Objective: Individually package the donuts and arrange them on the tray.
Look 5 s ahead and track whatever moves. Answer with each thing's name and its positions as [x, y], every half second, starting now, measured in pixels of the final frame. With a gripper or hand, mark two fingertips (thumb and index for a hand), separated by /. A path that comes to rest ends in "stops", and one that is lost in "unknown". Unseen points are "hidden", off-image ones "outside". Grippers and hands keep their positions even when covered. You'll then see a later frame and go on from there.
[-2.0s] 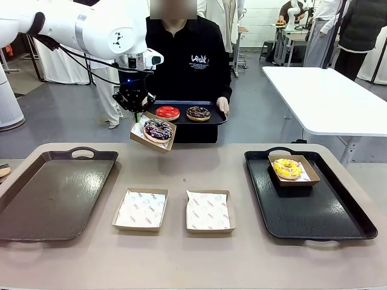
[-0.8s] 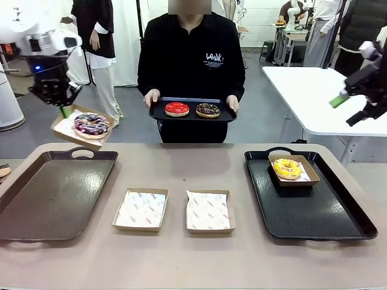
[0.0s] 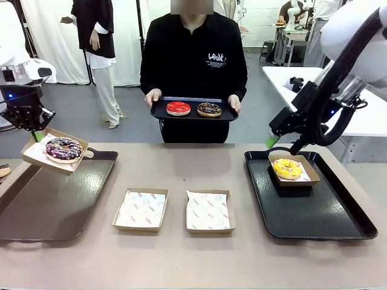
dark donut with white drizzle: [64, 150] [65, 150] [65, 150] [67, 153] [66, 156] [66, 156] [67, 156] [68, 158] [69, 160] [73, 160] [75, 159]
paper-lined cardboard box: [56, 151] [56, 152] [56, 152] [59, 155] [58, 158] [59, 158] [59, 158] [60, 160] [62, 162] [66, 162] [68, 161]
robot's left gripper: [38, 141]/[38, 141] [39, 142]/[39, 142] [39, 142]/[39, 142] [42, 144]/[42, 144] [42, 150]/[41, 150] [43, 151]/[43, 151] [43, 151]/[43, 151] [44, 153]/[44, 153] [46, 155]/[45, 155] [51, 155]/[50, 155] [54, 153]/[53, 153]
robot's right gripper: [293, 154]/[269, 147] [295, 158]/[272, 152] [294, 159]/[271, 152] [288, 171]/[258, 171] [263, 187]/[232, 190] [251, 180]/[221, 180] [254, 185]/[224, 185] [253, 186]/[222, 184] [254, 201]/[223, 200] [252, 204]/[222, 203] [252, 206]/[223, 205]

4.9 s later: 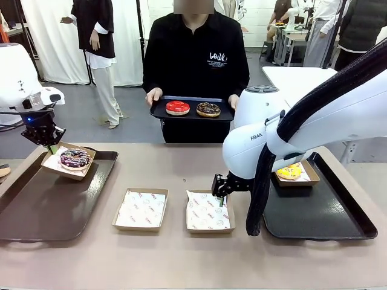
paper-lined cardboard box: [210, 211] [210, 211] [210, 211] [210, 211] [212, 211] [215, 211] [219, 193] [229, 150] [224, 126] [212, 122] [209, 121]
hand on the left: [156, 100]/[151, 106] [155, 100]/[150, 106] [155, 101]/[150, 107] [155, 101]/[150, 107] [155, 101]/[150, 107] [155, 101]/[150, 107] [155, 101]/[150, 107] [154, 99]/[149, 108] [164, 90]/[158, 99] [197, 92]/[192, 99] [214, 100]/[211, 105]
robot's left gripper: [53, 153]/[53, 153] [54, 152]/[53, 152] [54, 155]/[53, 155] [63, 154]/[44, 153] [65, 153]/[41, 152] [66, 152]/[40, 150] [65, 146]/[41, 150] [17, 125]/outside outside outside outside
robot's right gripper: [252, 205]/[223, 205] [252, 207]/[223, 207] [252, 208]/[223, 207] [247, 210]/[226, 209] [239, 212]/[234, 211] [237, 211]/[236, 211] [239, 196]/[238, 196] [257, 141]/[257, 141] [247, 121]/[246, 121] [233, 117]/[232, 117] [231, 117]/[230, 117]

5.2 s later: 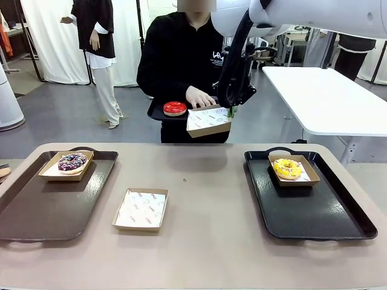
paper-lined cardboard box: [209, 121] [209, 121] [209, 122] [209, 122] [209, 122] [211, 121] [219, 117] [268, 127] [299, 151] [295, 167] [292, 171]
chocolate sprinkle donut: [205, 108] [200, 86] [204, 105] [208, 120] [208, 120] [209, 119] [217, 115] [262, 126] [293, 151] [290, 168] [287, 173]
red glazed donut: [175, 109] [177, 109] [179, 110] [180, 111] [176, 112] [167, 113] [163, 112] [166, 111] [172, 110] [176, 110] [178, 109]
small black serving tray: [191, 109] [193, 109] [195, 110] [197, 111] [192, 112] [182, 114] [178, 113] [182, 112] [188, 111] [193, 111] [195, 110]
hand on the left: [214, 101]/[211, 106] [212, 83]/[207, 91] [213, 90]/[207, 101] [203, 82]/[200, 90] [151, 95]/[144, 104] [146, 108]/[140, 113] [142, 106]/[136, 111] [143, 104]/[138, 110] [150, 102]/[145, 109] [155, 101]/[150, 107] [157, 101]/[152, 107]
hand on the right: [232, 107]/[235, 112] [233, 108]/[236, 112] [236, 108]/[239, 112] [238, 109]/[241, 113] [235, 111]/[238, 115] outside [218, 106]/[222, 112] [223, 108]/[227, 114] [230, 109]/[234, 114] [234, 110]/[238, 115] [236, 110]/[240, 115]
robot's left gripper: outside outside outside outside outside outside outside [32, 110]/[21, 133] [76, 146]/[55, 156] [96, 187]/[71, 187] [106, 194]/[80, 193]
robot's right gripper: [231, 117]/[230, 117] [231, 117]/[230, 117] [231, 117]/[230, 117] [231, 117]/[230, 117] [231, 117]/[230, 117] [231, 117]/[230, 117] [236, 114]/[235, 114] [291, 113]/[290, 113] [327, 144]/[326, 144] [314, 163]/[314, 163] [311, 164]/[311, 164]

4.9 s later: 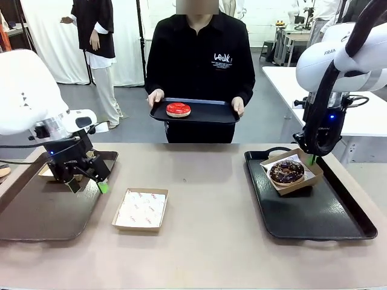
paper-lined cardboard box: [292, 171] [292, 171] [292, 171] [292, 171] [291, 174] [289, 182] [287, 189] [288, 193] [289, 197] [290, 200] [291, 202]
chocolate sprinkle donut: [287, 173] [287, 173] [287, 173] [287, 173] [286, 176] [284, 183] [283, 189] [283, 194] [283, 198] [285, 200] [286, 203]
robot's left gripper: [104, 193]/[78, 192] [114, 198]/[87, 196] [126, 207]/[98, 201] [126, 207]/[98, 201] [126, 207]/[98, 201] [129, 205]/[100, 201] [129, 204]/[100, 201] [132, 203]/[102, 202] [133, 204]/[104, 202] [133, 206]/[104, 203] [129, 208]/[111, 207]
robot's right gripper: [311, 164]/[311, 164] [311, 164]/[311, 164] [311, 164]/[311, 164] [311, 164]/[311, 164] [311, 164]/[311, 164] [308, 173]/[308, 173] [309, 186]/[308, 186] [309, 193]/[308, 193] [311, 193]/[311, 193] [313, 197]/[312, 197] [321, 198]/[304, 196]

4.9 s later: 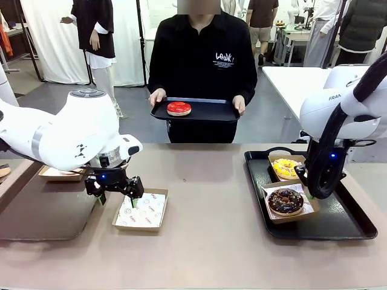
paper-lined cardboard box: [141, 210] [141, 210] [140, 210] [140, 208] [152, 186] [161, 160] [167, 143] stops
red glazed donut: [179, 109] [179, 108] [178, 107] [178, 107] [177, 108] [177, 109] [178, 107] [179, 107] [180, 107] [178, 112] [173, 131]
hand on the left: [158, 100]/[152, 106] [159, 100]/[153, 106] [158, 100]/[152, 105] [157, 99]/[151, 105] [157, 100]/[151, 105] [157, 99]/[151, 104] [160, 97]/[153, 101] [171, 97]/[165, 99] [184, 99]/[180, 102] [184, 104]/[179, 106] [183, 122]/[175, 125]
robot's left gripper: [131, 207]/[109, 205] [125, 208]/[118, 208] [125, 208]/[120, 208] [123, 205]/[123, 205] [132, 185]/[132, 185] [142, 151]/[142, 151] [147, 136]/[147, 136] stops
robot's right gripper: [315, 198]/[309, 197] [322, 198]/[305, 196] [329, 196]/[300, 194] [332, 193]/[301, 190] [347, 169]/[328, 157] [379, 169]/[376, 147] outside outside stops

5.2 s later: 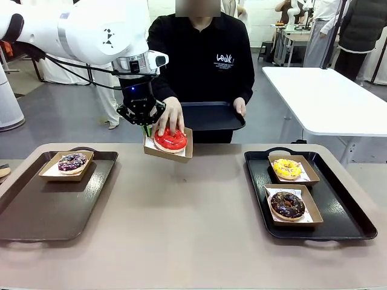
paper-lined cardboard box: [168, 141] [168, 141] [168, 141] [153, 139] [84, 161] [42, 177] [33, 181] [33, 182] [50, 192] [56, 195] [59, 196]
red glazed donut: [171, 140] [173, 141] [173, 141] [158, 140] [91, 163] [51, 179] [42, 183] [42, 184] [57, 194] [63, 197] [67, 198]
small black serving tray: [200, 116] [197, 115] [191, 114] [187, 115] [188, 112] [200, 108] [231, 102] [262, 96] [282, 95] [302, 97] [322, 100]
hand on the left: [183, 130]/[173, 134] [160, 105]/[156, 112] [151, 104]/[146, 110] [147, 108]/[141, 112] [148, 105]/[142, 111] [161, 104]/[156, 110] [194, 101]/[192, 108] [233, 98]/[234, 105] [267, 97]/[271, 105] [296, 101]/[301, 108] [323, 106]/[330, 112]
hand on the right: [239, 112]/[243, 117] [236, 112]/[240, 117] [231, 111]/[235, 116] [227, 111]/[232, 115] [227, 107]/[231, 112] [233, 102]/[239, 106] [251, 93]/[260, 96] [267, 85]/[279, 87] [273, 84]/[285, 84] [281, 84]/[293, 85] [290, 85]/[301, 87]
robot's left gripper: [148, 136]/[148, 136] [148, 136]/[148, 136] [148, 136]/[148, 136] [133, 134]/[133, 134] [60, 156]/[59, 156] [12, 173]/[11, 173] [11, 176]/[11, 176] [11, 176]/[11, 176] [31, 185]/[31, 185] [37, 189]/[37, 189] [48, 190]/[35, 189]

